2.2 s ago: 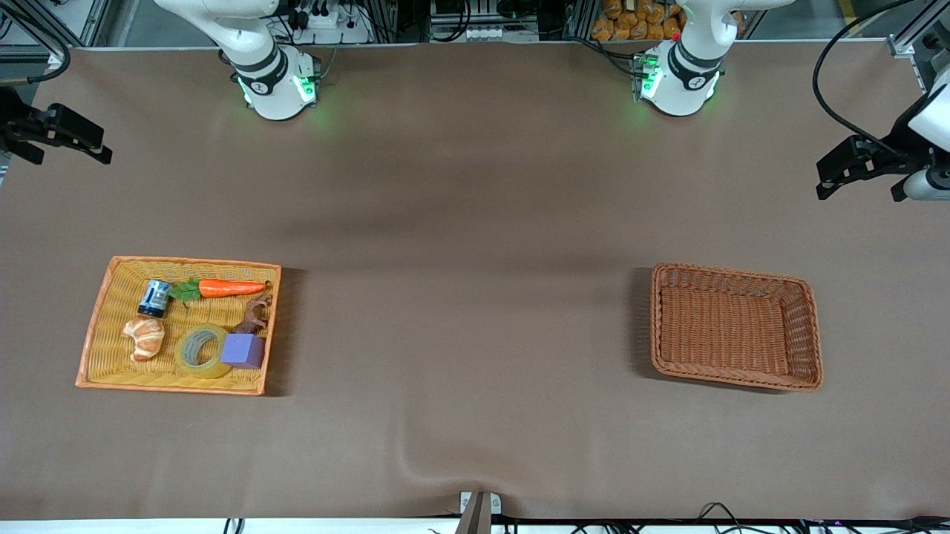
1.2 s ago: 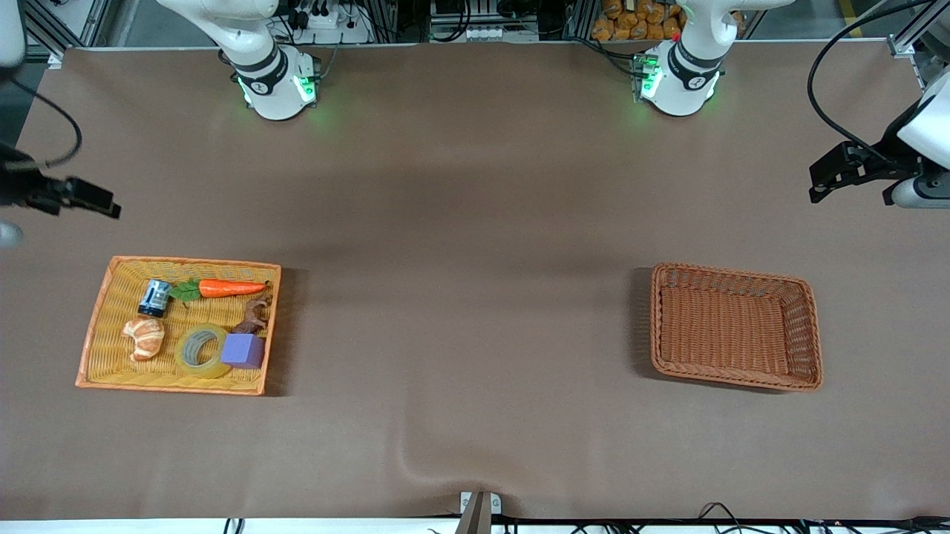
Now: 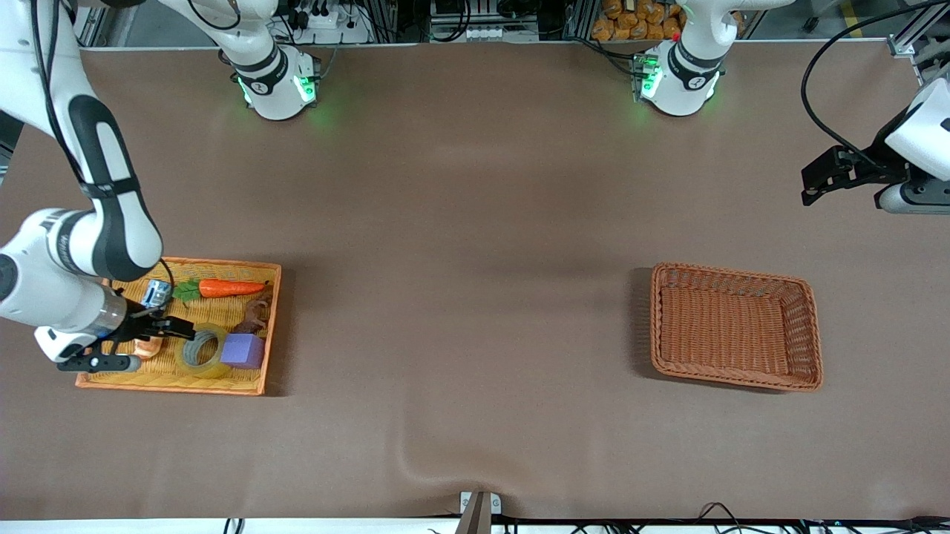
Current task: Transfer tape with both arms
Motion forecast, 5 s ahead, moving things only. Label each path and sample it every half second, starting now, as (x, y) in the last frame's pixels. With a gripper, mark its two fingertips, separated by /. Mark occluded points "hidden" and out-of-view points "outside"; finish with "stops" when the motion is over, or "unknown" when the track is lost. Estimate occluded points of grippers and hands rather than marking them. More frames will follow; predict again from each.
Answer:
yellow tape roll: (205, 352) (205, 352) (201, 351) (193, 348) (185, 346) (216, 343) (316, 333) (412, 315) (456, 303) stops
robot's left gripper: (807, 201)/(874, 203) (804, 201)/(870, 203) (803, 201)/(868, 203) (803, 201)/(869, 203) (799, 199)/(864, 202) (799, 199)/(863, 202) (797, 199)/(862, 201) (795, 198)/(860, 201) (790, 198)/(852, 201) (787, 199)/(849, 202) (780, 198)/(842, 202)
robot's right gripper: (149, 336)/(190, 335) (168, 347)/(208, 344) (159, 356)/(189, 350) (160, 358)/(171, 356) (142, 355)/(152, 353) (160, 341)/(169, 341) (296, 320)/(304, 323) (388, 299)/(396, 304) (441, 280)/(452, 288) (366, 312)/(399, 336) (219, 317)/(262, 332)

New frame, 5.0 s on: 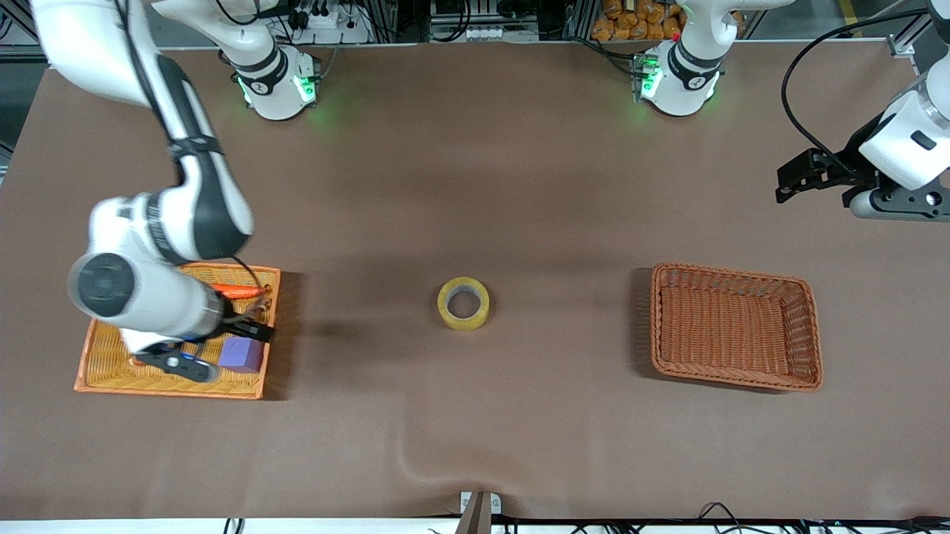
yellow tape roll: (463, 303) (463, 303) (463, 303) (463, 303) (463, 303) (463, 303) (462, 304) (492, 307) (581, 308) (670, 309) (728, 312)
robot's left gripper: (781, 198)/(842, 202) (768, 198)/(828, 199) (704, 209)/(761, 204) (604, 233)/(655, 222) (489, 269)/(533, 258) (460, 295)/(496, 284) (468, 302)/(488, 296) (479, 313)/(488, 310) (560, 315)/(571, 312) (709, 301)/(721, 301) (741, 321)/(751, 323)
robot's right gripper: (222, 318)/(265, 333) (121, 280)/(173, 287) (74, 216)/(134, 219) (64, 201)/(126, 202) (60, 194)/(123, 194) (60, 194)/(122, 195) (58, 199)/(121, 200) (69, 199)/(128, 203) stops

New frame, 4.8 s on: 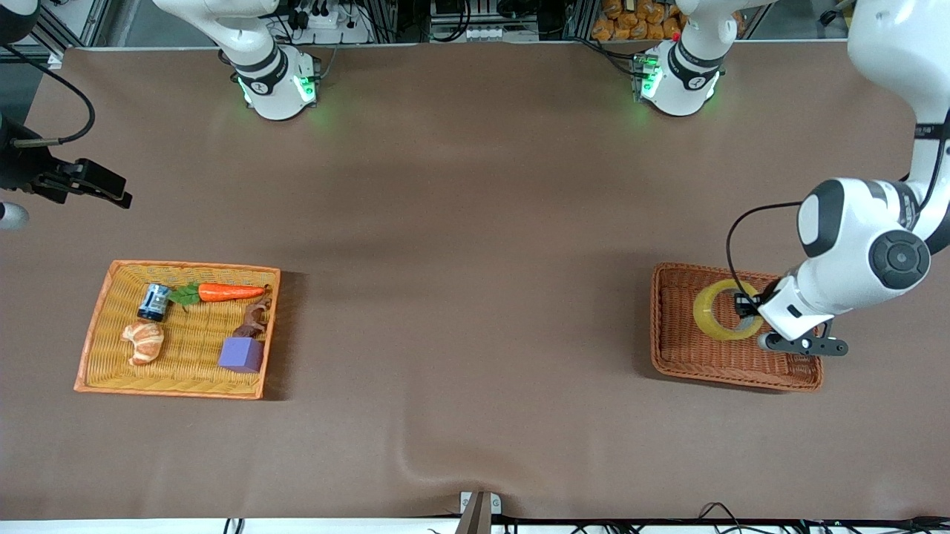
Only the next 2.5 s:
robot's left gripper: (741, 315)/(752, 316) (734, 326)/(756, 329) (751, 290)/(808, 291) (799, 230)/(866, 226) (811, 206)/(883, 201) (810, 212)/(881, 211)

